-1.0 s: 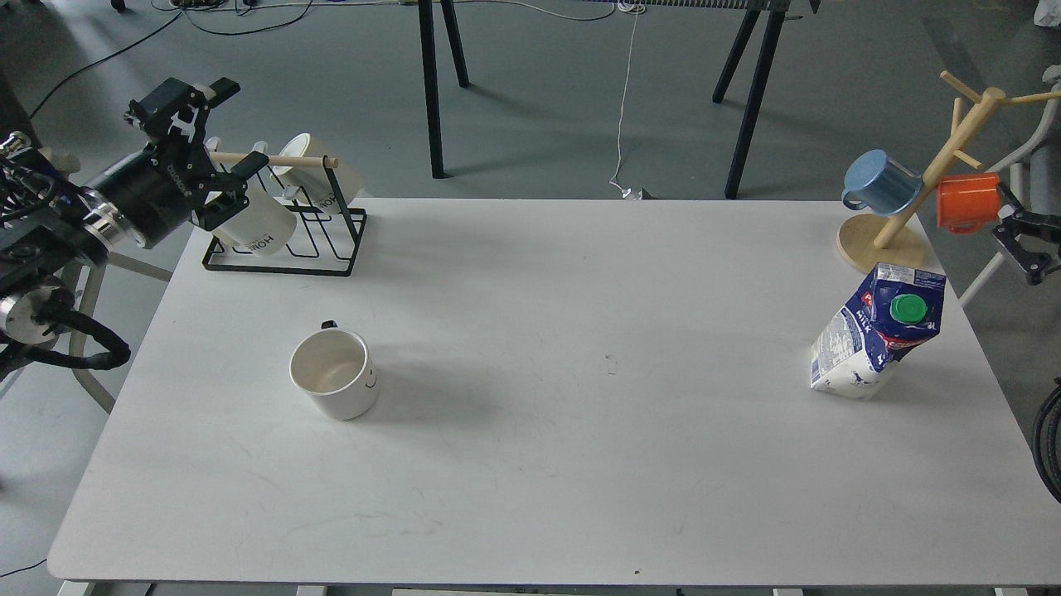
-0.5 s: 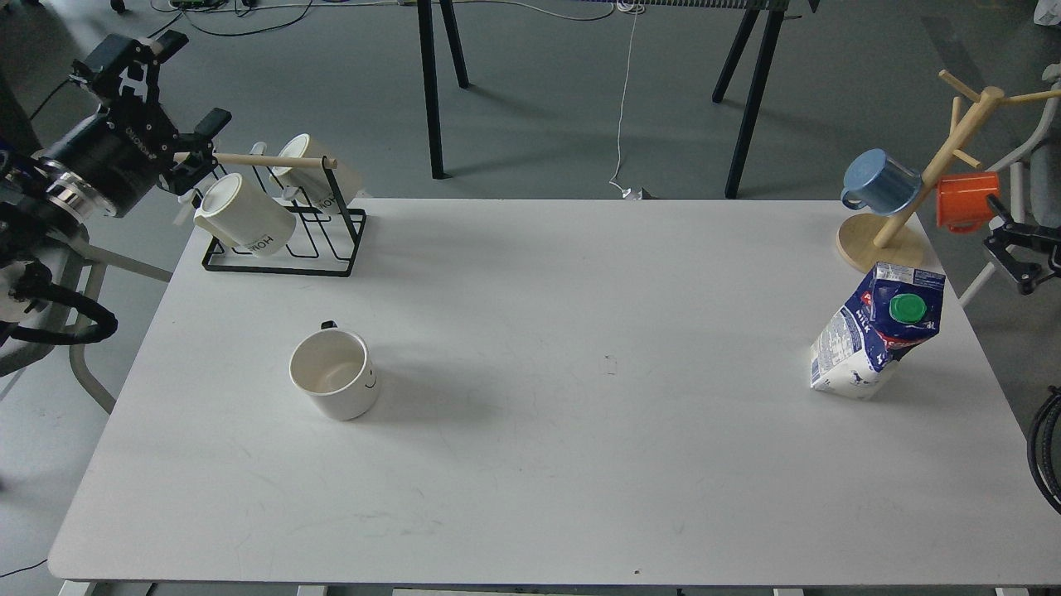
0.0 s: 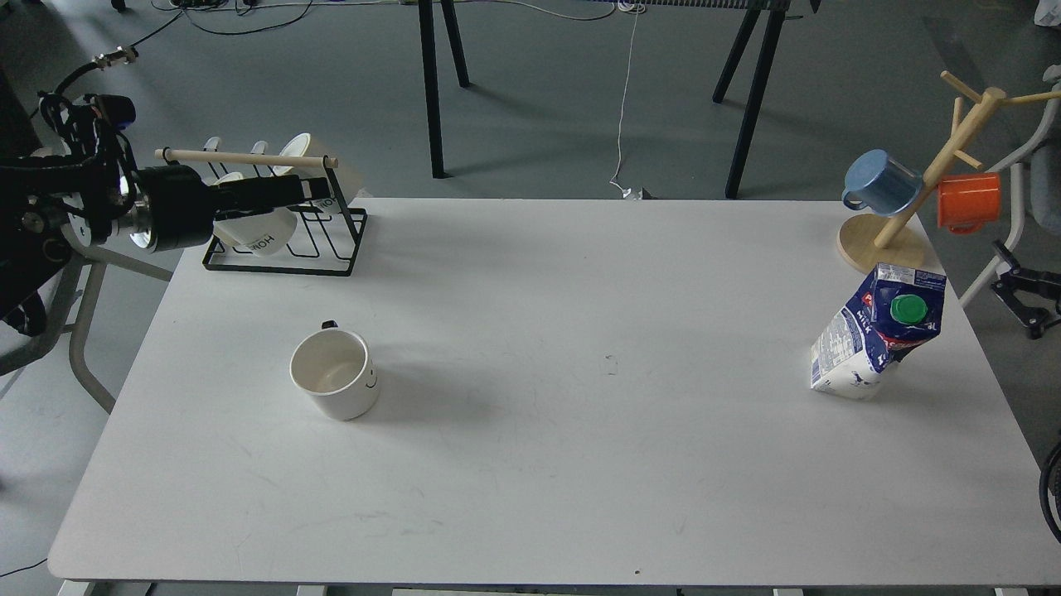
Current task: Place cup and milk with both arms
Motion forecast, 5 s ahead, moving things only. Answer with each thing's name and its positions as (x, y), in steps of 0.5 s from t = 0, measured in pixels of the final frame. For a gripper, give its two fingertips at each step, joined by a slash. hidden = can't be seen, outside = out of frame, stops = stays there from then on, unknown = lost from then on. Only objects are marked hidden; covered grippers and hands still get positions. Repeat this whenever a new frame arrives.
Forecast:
white mug with black handle: (335, 372) (335, 372) (335, 372) (335, 372) (332, 378) (335, 374) (457, 296) (550, 356) (555, 388) stops
robot's left gripper: (323, 188)/(280, 199) (329, 314)/(281, 290) (327, 349)/(281, 329) (331, 362)/(293, 346) (319, 366)/(314, 363) (320, 350)/(318, 349) (456, 270)/(453, 268) (545, 328)/(542, 325) (553, 365)/(538, 351) (541, 328)/(504, 309) (447, 140)/(433, 178)
robot's right gripper: outside/(999, 245) outside/(1014, 278) outside/(1011, 287) outside/(1012, 295) outside/(1011, 302) outside/(1010, 307) outside/(1023, 328) outside/(1037, 343) outside/(1038, 344) outside/(1035, 376) (929, 425)/(860, 445)

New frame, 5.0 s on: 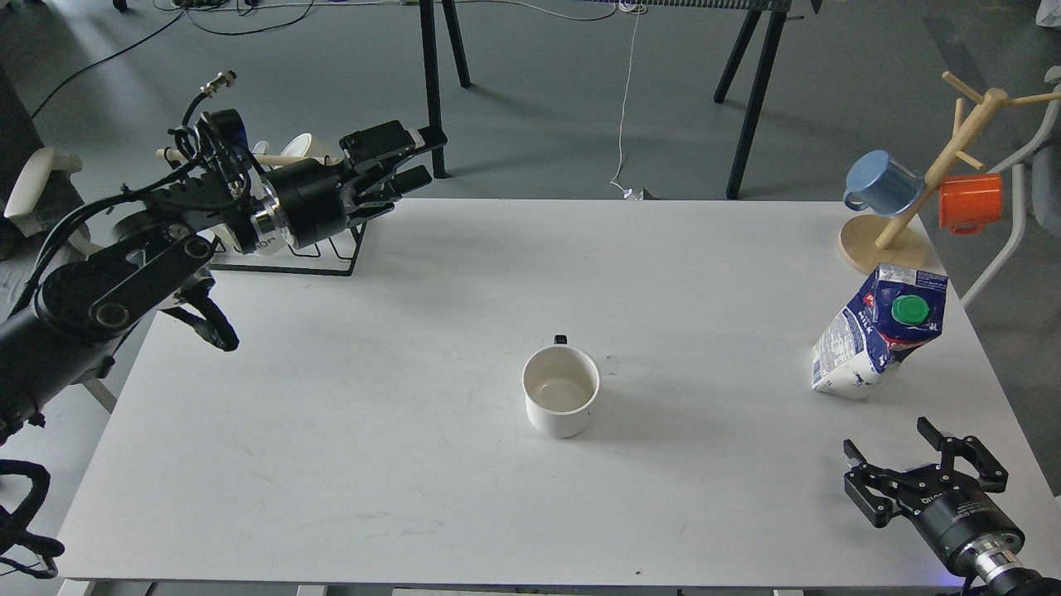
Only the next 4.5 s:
blue and white milk carton: (875, 333) (875, 333) (872, 329) (867, 326) (840, 324) (736, 309) (674, 334) (636, 356) stops
robot's left gripper: (442, 139)/(428, 177) (443, 177)/(428, 214) (431, 189)/(418, 226) (431, 201)/(416, 238) (427, 205)/(413, 243) (426, 212)/(411, 249) (423, 215)/(408, 252) (419, 219)/(403, 255) (414, 220)/(398, 257) (394, 221)/(378, 259)
robot's right gripper: (916, 426)/(848, 446) (899, 373)/(832, 393) (890, 351)/(822, 367) (869, 330)/(844, 334) (859, 332)/(838, 335) (748, 315)/(729, 322) (672, 350)/(654, 359) (664, 358)/(622, 381) (692, 367)/(634, 401) (884, 412)/(819, 449)

